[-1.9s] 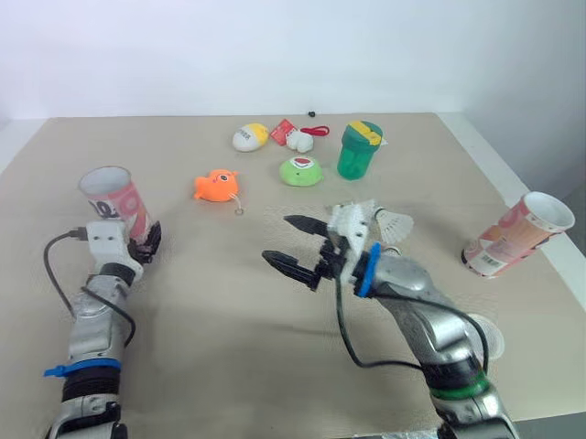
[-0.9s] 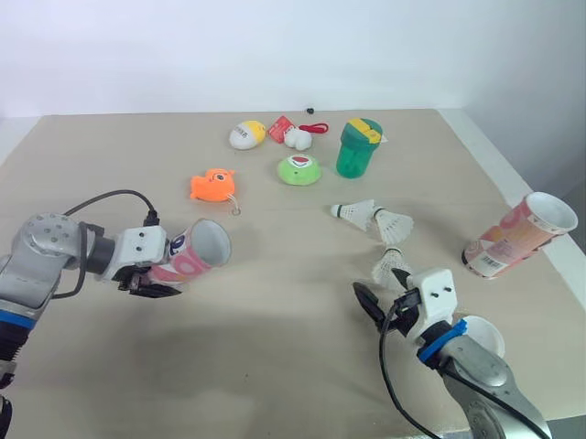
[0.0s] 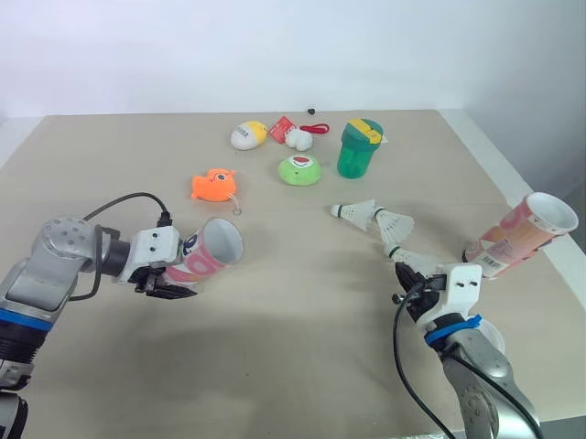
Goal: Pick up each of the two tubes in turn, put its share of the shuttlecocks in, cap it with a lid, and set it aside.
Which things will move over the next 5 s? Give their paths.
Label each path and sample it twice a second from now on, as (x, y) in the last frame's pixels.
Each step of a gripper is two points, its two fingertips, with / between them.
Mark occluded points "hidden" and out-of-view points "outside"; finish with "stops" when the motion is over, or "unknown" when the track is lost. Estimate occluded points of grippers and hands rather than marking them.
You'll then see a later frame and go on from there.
white shuttlecock: (411, 261) (308, 231) (249, 230) hidden hidden hidden hidden hidden hidden hidden hidden
white shuttlecock: (354, 213) (354, 213) (354, 213) (354, 213) (354, 213) (354, 213) (354, 213) (320, 204) (277, 193) hidden hidden
right gripper: (396, 262)/(407, 262) (302, 247)/(309, 241) (246, 248)/(256, 233) (247, 249)/(271, 210) (323, 210)/(354, 200) (331, 212)/(360, 205) (332, 212)/(349, 206) (302, 206)/(311, 202) (252, 209)/(264, 195) (228, 227)/(250, 193) (359, 187)/(403, 177)

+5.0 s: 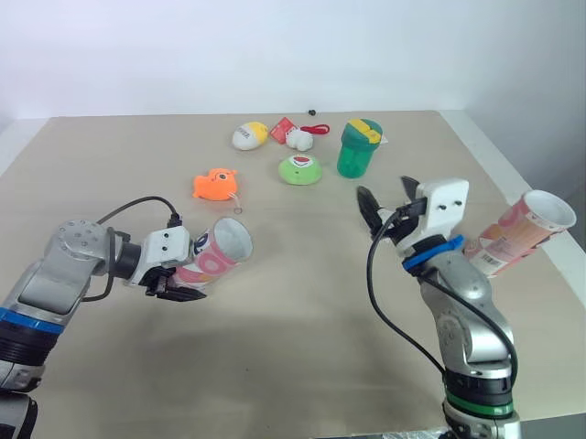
pink patterned tube: (211, 254) (213, 255) (211, 257) (211, 258) (212, 256) (213, 255) (213, 255) (214, 256) (232, 252) (274, 242) (281, 246)
white shuttlecock: (392, 223) (392, 223) (387, 221) (364, 222) (290, 234) (240, 242) (235, 242) hidden (246, 239) (276, 227) (281, 231)
left gripper: (207, 295)/(197, 259) (208, 296)/(198, 260) (203, 298)/(195, 261) (203, 298)/(195, 261) (205, 297)/(197, 260) (208, 296)/(198, 260) (208, 296)/(198, 260) (209, 296)/(199, 260) (235, 289)/(220, 257) (296, 274)/(270, 249) (308, 272)/(279, 250)
right gripper: (359, 187)/(403, 177) (357, 218)/(393, 211) (367, 225)/(381, 219) (349, 224)/(358, 220) (284, 247)/(295, 235) (242, 270)/(250, 232) (231, 244)/(232, 232) (212, 247)/(213, 240) (273, 252)/(273, 238) (404, 287)/(404, 255) (461, 318)/(463, 281)

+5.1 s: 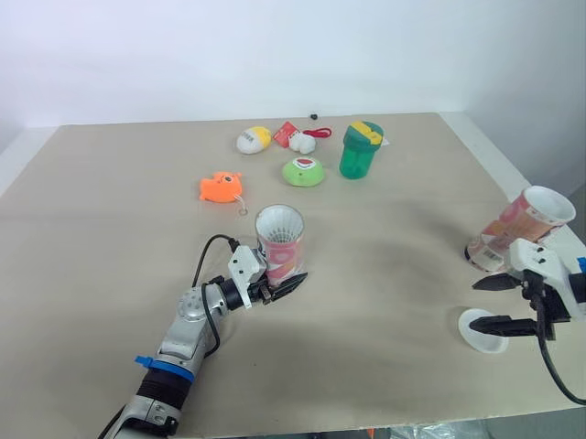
pink patterned tube: (281, 247) (279, 249) (283, 249) (292, 249) stops
white shuttlecock: (280, 232) (278, 234) (282, 234) (292, 235) hidden hidden hidden hidden hidden hidden hidden
white round lid: (483, 330) (483, 330) (443, 282) (354, 225) (304, 214) (294, 221) (298, 224) stops
left gripper: (308, 273)/(279, 251) (308, 275)/(278, 252) (311, 276)/(283, 252) (318, 277)/(292, 253) stops
right gripper: (469, 325)/(472, 286) (462, 328)/(469, 292) (428, 268)/(431, 255) (343, 206)/(346, 200) (292, 196)/(294, 189) (280, 205)/(281, 198) (285, 209)/(285, 201) (287, 210)/(287, 203) (290, 212)/(290, 205) (281, 213)/(281, 206) (279, 214)/(278, 207)

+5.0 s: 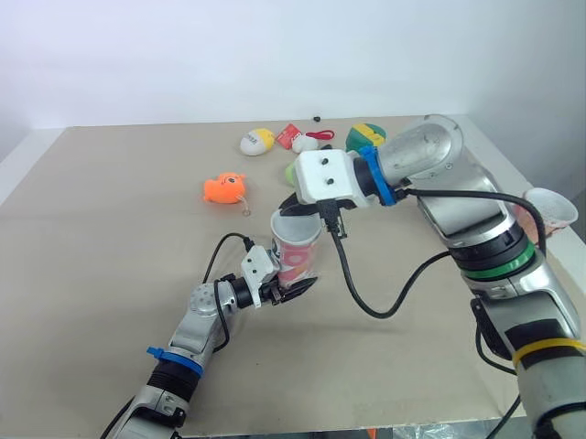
white round lid: (296, 226) (292, 225) (289, 227) (286, 229) (290, 228) (299, 226) (302, 228) (302, 232) (306, 234) (299, 233) (303, 240)
left gripper: (318, 277)/(293, 253) (315, 276)/(290, 253) (312, 278)/(288, 255) (310, 280)/(285, 257) (313, 280)/(288, 256) (321, 278)/(296, 253) (321, 279)/(297, 255) (323, 284)/(300, 258) (327, 289)/(305, 261) (277, 305)/(264, 267) (286, 310)/(275, 268)
right gripper: (279, 214)/(278, 207) (275, 215)/(274, 208) (272, 218)/(271, 211) (269, 221)/(268, 214) (273, 221)/(272, 215) (283, 221)/(282, 215) (293, 233)/(291, 227) (299, 228)/(301, 208) (310, 214)/(318, 170) (315, 291)/(328, 256) (292, 302)/(310, 265)

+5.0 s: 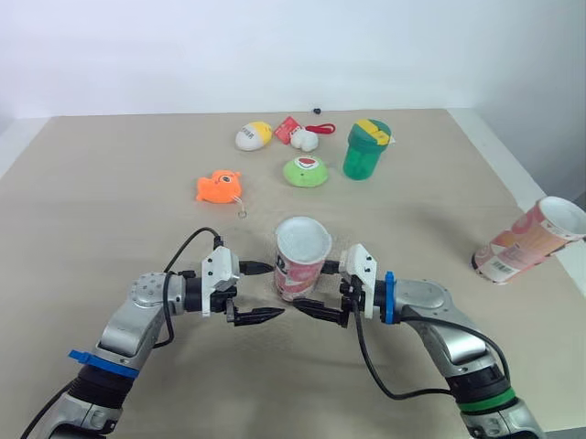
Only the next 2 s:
pink patterned tube: (299, 261) (303, 253) (398, 200) (448, 207) (446, 208)
white round lid: (303, 240) (308, 230) (418, 174) (470, 179) (469, 178)
left gripper: (286, 310)/(275, 268) (287, 309)/(277, 267) (293, 254)/(275, 214) (319, 259)/(299, 220) (311, 262)/(292, 225)
right gripper: (292, 302)/(310, 265) (284, 290)/(309, 259) (362, 227)/(398, 215) (408, 228)/(446, 222) (404, 240)/(451, 232)

